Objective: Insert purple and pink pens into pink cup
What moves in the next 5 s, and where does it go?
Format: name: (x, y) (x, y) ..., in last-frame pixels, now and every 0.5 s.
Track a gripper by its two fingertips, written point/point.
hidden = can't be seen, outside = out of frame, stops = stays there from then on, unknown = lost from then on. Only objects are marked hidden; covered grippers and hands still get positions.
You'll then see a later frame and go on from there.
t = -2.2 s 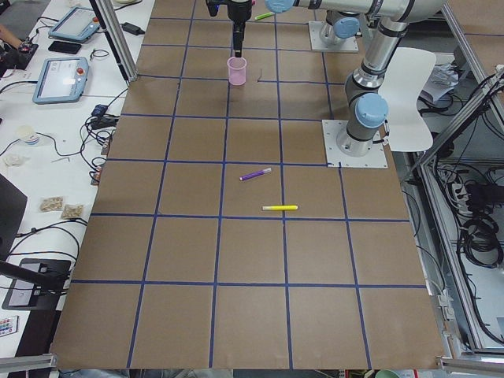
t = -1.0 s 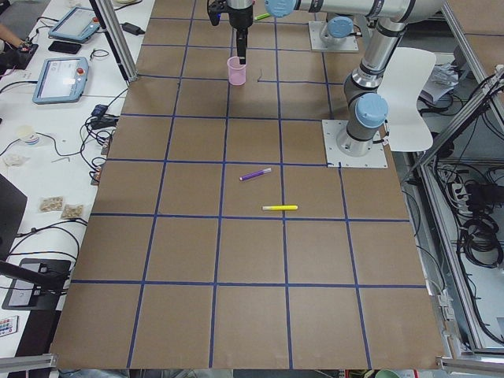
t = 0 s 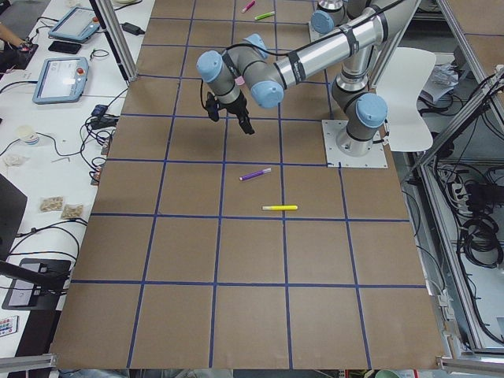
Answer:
purple pen: (255, 174) (255, 174) (255, 174) (255, 174) (255, 174) (255, 174) (255, 175) (255, 175) (255, 174) (256, 168) (256, 163)
left gripper: (248, 135)/(254, 132) (247, 152)/(253, 150) (245, 170)/(252, 167) (244, 183)/(251, 180) (242, 186)/(249, 183) (242, 186)/(249, 183) (241, 185)/(246, 183) (240, 184)/(243, 182) (239, 181)/(242, 179) (239, 175)/(242, 174) (239, 170)/(242, 168)

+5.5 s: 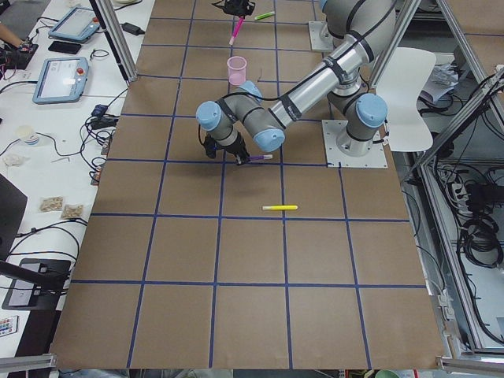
purple pen: (257, 158) (248, 150) (241, 142) (238, 136) (234, 129) (232, 105) (229, 79) (230, 69) (231, 59) stops
pink pen: (236, 30) (240, 42) (242, 50) hidden hidden hidden (238, 67) stops
left gripper: (239, 165)/(243, 163) (232, 155)/(235, 153) (226, 146)/(230, 145) (223, 138)/(226, 137) (220, 130)/(223, 129) (219, 105)/(222, 104) (219, 78)/(222, 77) (221, 68)/(224, 67) (223, 59)/(226, 57) stops
right gripper: (239, 18)/(243, 18) (241, 30)/(245, 30) (242, 37)/(247, 37) (240, 35)/(247, 34) (239, 33)/(248, 31) outside outside outside outside outside outside

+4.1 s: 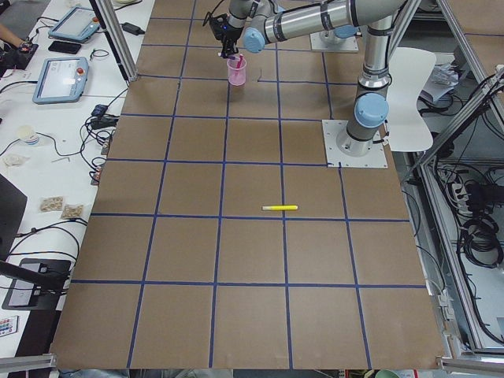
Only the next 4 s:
purple pen: (231, 57) (232, 60) (233, 62) (234, 64) (235, 66) (236, 67) stops
left gripper: (223, 57)/(226, 55) (224, 58)/(227, 57) (225, 60)/(228, 58) (226, 61)/(229, 60) (227, 63)/(231, 61) (229, 64)/(233, 62) (230, 65)/(234, 62) (229, 66)/(231, 63) (228, 67)/(229, 63)

